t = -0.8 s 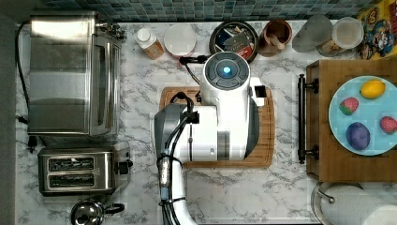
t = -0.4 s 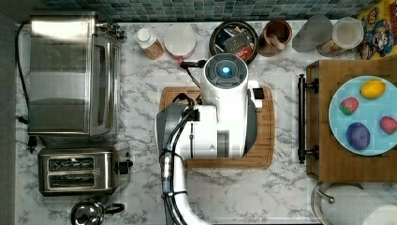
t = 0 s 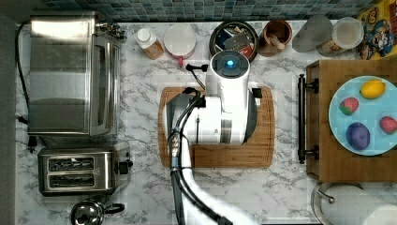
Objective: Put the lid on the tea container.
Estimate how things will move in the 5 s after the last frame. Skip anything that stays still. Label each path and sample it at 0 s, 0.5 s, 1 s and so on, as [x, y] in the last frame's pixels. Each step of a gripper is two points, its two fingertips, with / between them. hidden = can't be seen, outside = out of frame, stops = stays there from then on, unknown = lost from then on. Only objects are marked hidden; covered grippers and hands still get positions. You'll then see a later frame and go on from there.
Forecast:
round wooden lid: hidden hidden [216, 111] [214, 99] hidden hidden hidden hidden hidden hidden hidden
gripper: [223, 124]/[213, 116] [224, 119]/[214, 110] [229, 108]/[220, 98] [233, 94]/[223, 84] [242, 63]/[231, 53] [243, 40]/[231, 31] [245, 38]/[234, 29] [243, 41]/[232, 33] [243, 41]/[233, 33] [252, 41]/[231, 24] [251, 37]/[228, 18]

